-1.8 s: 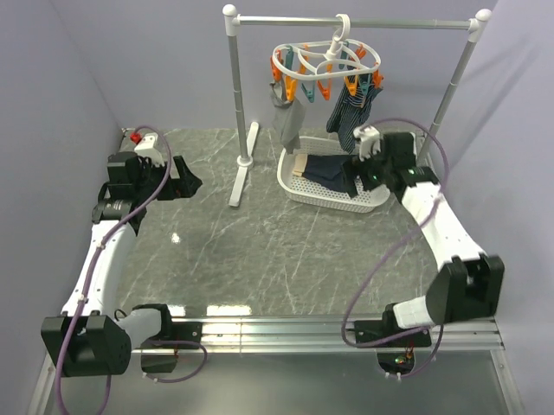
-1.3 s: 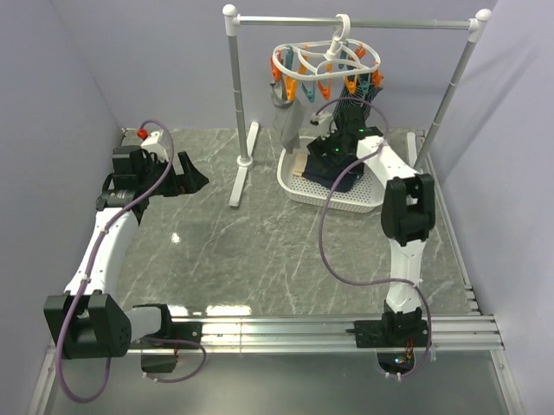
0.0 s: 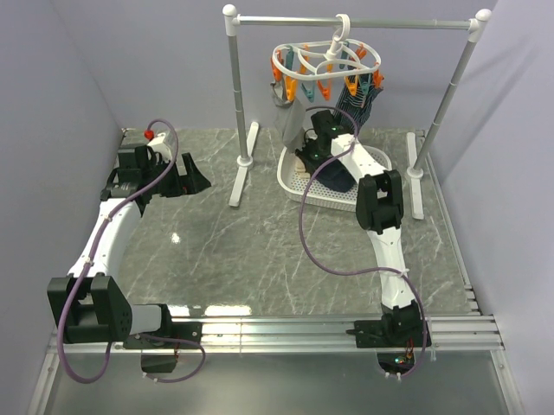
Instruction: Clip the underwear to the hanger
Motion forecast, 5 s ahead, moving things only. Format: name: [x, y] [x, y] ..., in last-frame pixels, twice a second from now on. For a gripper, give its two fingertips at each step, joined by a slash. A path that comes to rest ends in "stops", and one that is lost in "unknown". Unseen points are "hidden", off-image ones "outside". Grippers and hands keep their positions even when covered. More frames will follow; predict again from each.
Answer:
navy underwear with beige waistband: [329, 170] [333, 165] [337, 172] [340, 200] [307, 249] [294, 247] [292, 246] [289, 236] [286, 225] [283, 243] [280, 263]
robot's left gripper: [186, 186]/[209, 184] [184, 181]/[207, 179] [179, 178]/[204, 176] [185, 176]/[207, 177] [221, 213]/[234, 213] [265, 221]/[271, 218] [269, 215]/[274, 212] [271, 216]/[271, 215] [245, 211]/[246, 211] [229, 225]/[229, 226] [240, 233]/[244, 233]
robot's right gripper: [307, 173]/[309, 171] [321, 157]/[321, 157] [339, 145]/[339, 145] [336, 181]/[336, 181] [289, 223]/[289, 223] [277, 219]/[277, 219] [275, 220]/[275, 220] [283, 212]/[284, 212] [315, 202]/[315, 202] [326, 233]/[326, 233] [316, 243]/[321, 244]

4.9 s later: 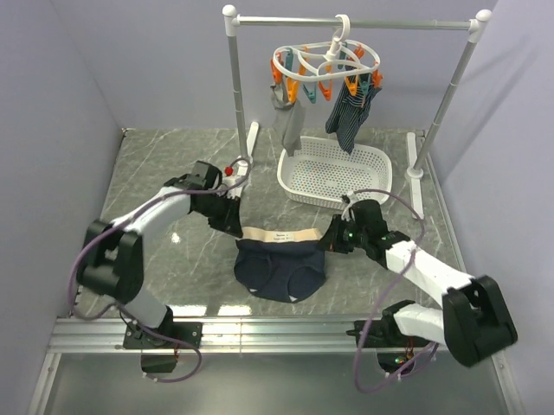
grey underwear: [288, 118] [289, 118] [288, 118] [288, 118] [287, 117] [286, 115] [284, 110] [283, 108] [286, 107] [288, 113] [286, 114]
robot's left gripper: [240, 235]/[242, 235] [233, 215]/[251, 219] [237, 177]/[253, 194] [248, 85]/[269, 103] [269, 81]/[287, 93] [269, 94]/[291, 104] [283, 113]/[306, 124] [279, 124]/[304, 134] [275, 118]/[301, 131] stops
robot's right gripper: [317, 245]/[319, 245] [317, 231]/[326, 232] [315, 195]/[335, 186] [335, 119]/[352, 112] [311, 98]/[324, 88] [302, 92]/[315, 82] [306, 82]/[317, 77] [303, 83]/[316, 79] [313, 80]/[326, 76] [312, 84]/[327, 80] [311, 85]/[326, 81]

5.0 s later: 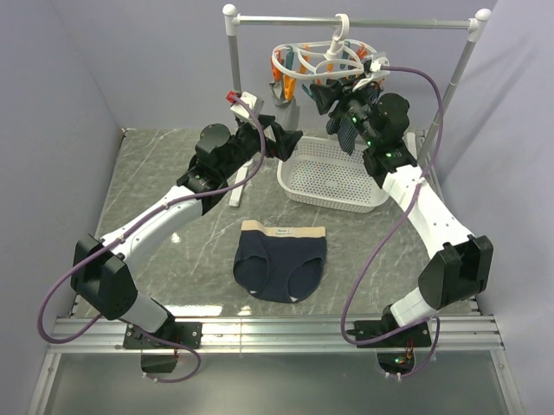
grey underwear: [286, 114] [288, 115] [289, 117] [290, 119] [291, 121] [289, 120] [290, 119] [293, 123] stops
robot's left gripper: [275, 118]/[301, 132] [275, 118]/[302, 132] [278, 117]/[302, 130] [294, 111]/[312, 129] [311, 112]/[325, 126] [310, 102]/[320, 110] [305, 96]/[316, 105] [312, 99]/[316, 102] stops
robot's right gripper: [311, 85]/[326, 81] [305, 85]/[319, 82] [311, 82]/[312, 82] [310, 80]/[311, 80] [313, 84]/[313, 84] [314, 84]/[315, 84] [313, 86]/[314, 86] [311, 89]/[316, 89] [319, 95]/[332, 92] [309, 94]/[319, 93] [307, 91]/[317, 90]

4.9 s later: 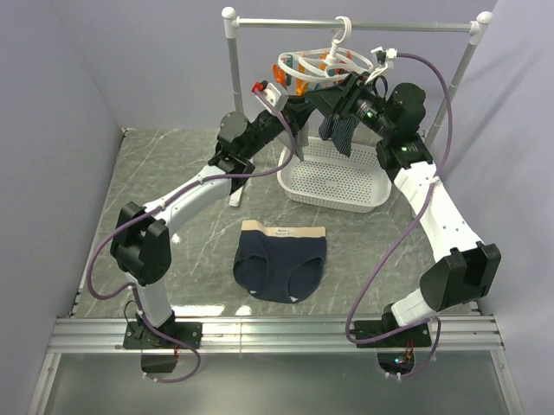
robot's left gripper: [315, 98]/[318, 101] [316, 101]/[319, 104] [315, 100]/[320, 105] [312, 99]/[324, 111] [315, 99]/[322, 106] [317, 97]/[320, 99] [315, 96]/[320, 100] [265, 125]/[276, 137] [232, 208]/[243, 207] [236, 231]/[247, 225] [248, 233]/[255, 225]

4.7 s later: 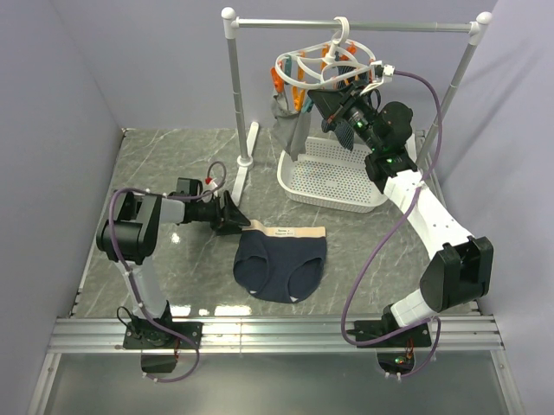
navy underwear with beige waistband: [280, 262] [280, 259] [280, 254] [280, 256] [280, 257] [280, 257] [280, 256] [277, 238] [293, 204] [305, 178] [298, 161]
dark striped underwear: [345, 110] [344, 110] [344, 110] [343, 111] [343, 111] [343, 111] [344, 110] [342, 111] [338, 114] stops
robot's left gripper: [242, 232]/[250, 224] [249, 232]/[252, 230] [272, 224]/[272, 224] [272, 241]/[282, 254] [262, 219]/[276, 234] [275, 225]/[287, 239] [275, 235]/[279, 240] [271, 205]/[271, 206] [291, 174]/[291, 174] [306, 129]/[306, 130] [301, 115]/[301, 116]

